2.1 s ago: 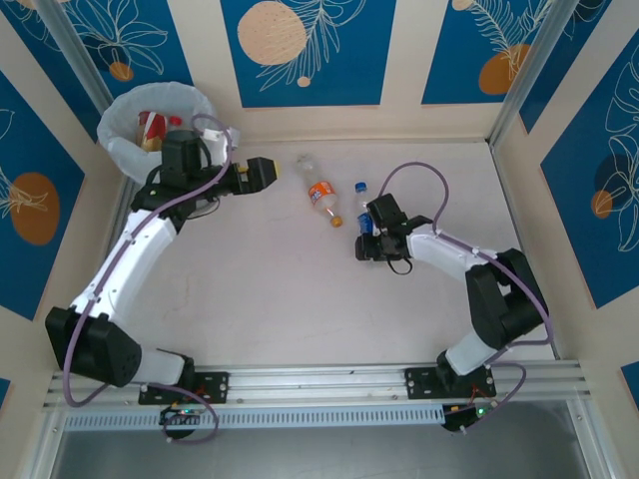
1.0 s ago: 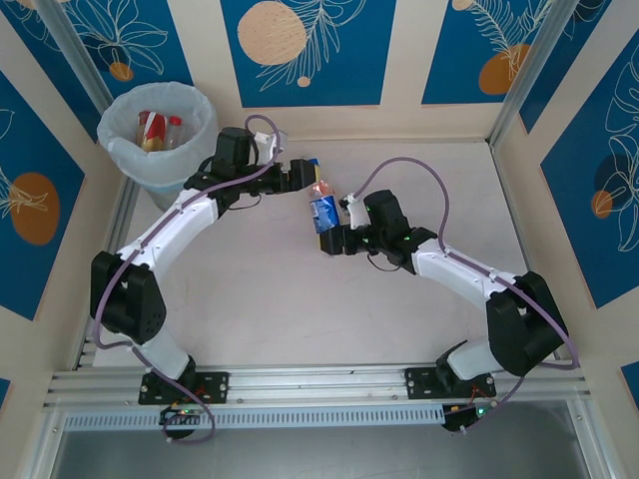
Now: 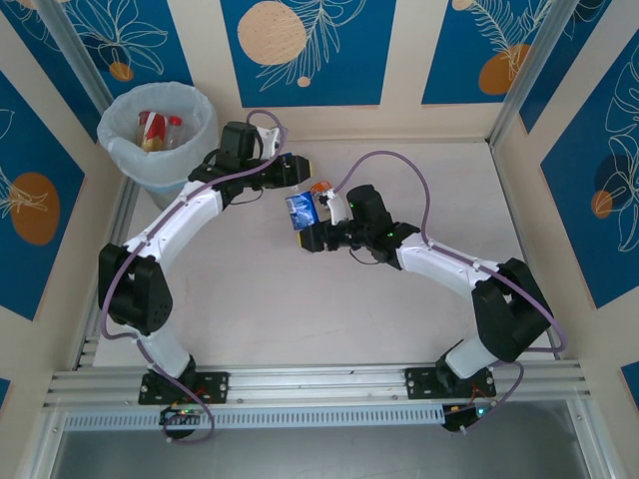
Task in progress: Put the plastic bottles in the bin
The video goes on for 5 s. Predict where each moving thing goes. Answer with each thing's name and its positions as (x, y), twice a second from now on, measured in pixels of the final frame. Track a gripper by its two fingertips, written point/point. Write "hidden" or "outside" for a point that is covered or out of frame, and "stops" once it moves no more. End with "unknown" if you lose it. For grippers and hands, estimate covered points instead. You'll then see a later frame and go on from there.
clear bottle with blue label: (301, 206) (300, 206) (299, 205) (292, 191) (272, 157) (230, 112) (192, 92) (166, 89) (169, 111) (179, 126) (188, 126)
robot's left gripper: (299, 174)/(313, 172) (299, 174)/(312, 171) (298, 174)/(311, 172) (292, 165)/(305, 163) (265, 118)/(280, 116) (216, 70)/(233, 71) (158, 36)/(178, 35) (131, 45)/(152, 42) (152, 88)/(168, 82) (156, 98)/(175, 90) (142, 95)/(173, 83)
robot's right gripper: (298, 237)/(310, 232) (296, 237)/(315, 230) (299, 232)/(323, 223) (326, 219)/(355, 216) (356, 212)/(386, 223) (358, 213)/(388, 226) (359, 215)/(389, 228) (360, 216)/(390, 230) (361, 218)/(390, 232) stops

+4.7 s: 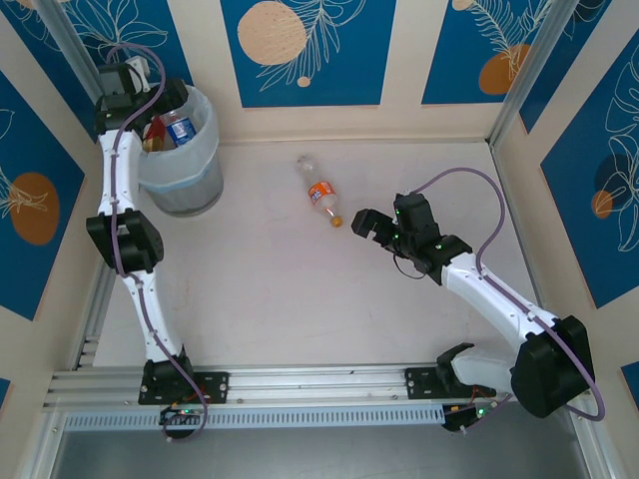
clear bottle with blue label: (180, 129) (193, 125) stops
clear bottle with orange label: (318, 189) (318, 189) (318, 189) (318, 189) (318, 189) (319, 189) (323, 187) (323, 175) (306, 168) (293, 167) (289, 167)
robot's left gripper: (152, 101)/(180, 89) (141, 97)/(172, 84) (153, 96)/(186, 84) (182, 129)/(214, 117) (202, 155)/(235, 146) (199, 158)/(233, 148) (212, 159)/(243, 151) (247, 166)/(269, 158) (280, 168)/(295, 163) (287, 170)/(302, 163) (291, 159)/(301, 155)
robot's right gripper: (360, 221)/(389, 235) (358, 223)/(387, 236) (349, 227)/(380, 236) (338, 223)/(364, 223) (326, 222)/(347, 220) (328, 225)/(339, 225) (334, 231)/(341, 230) (335, 222)/(342, 222) (315, 219)/(321, 218) (303, 224)/(308, 222) (296, 223)/(301, 222)

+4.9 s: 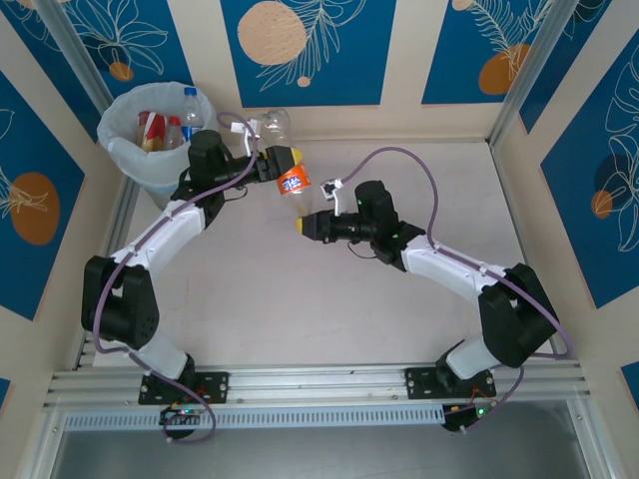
clear bottle with orange label: (289, 167) (289, 166) (289, 166) (281, 163) (248, 138) (198, 97) (166, 86) (161, 95) (156, 104) (155, 114) (164, 126)
robot's left gripper: (291, 159)/(302, 156) (291, 158)/(300, 155) (292, 161)/(301, 157) (286, 162)/(297, 158) (241, 136)/(259, 133) (189, 84)/(212, 83) (147, 75)/(172, 73) (125, 62)/(155, 65) (135, 90)/(162, 95) (124, 96)/(159, 104) (122, 82)/(165, 84)
robot's right gripper: (297, 224)/(302, 222) (295, 223)/(302, 221) (297, 224)/(310, 221) (311, 214)/(335, 211) (361, 205)/(389, 216) (369, 206)/(397, 220) (372, 209)/(399, 224) (372, 211)/(399, 226) (372, 211)/(399, 227) (372, 212)/(399, 227) (392, 205)/(422, 219)

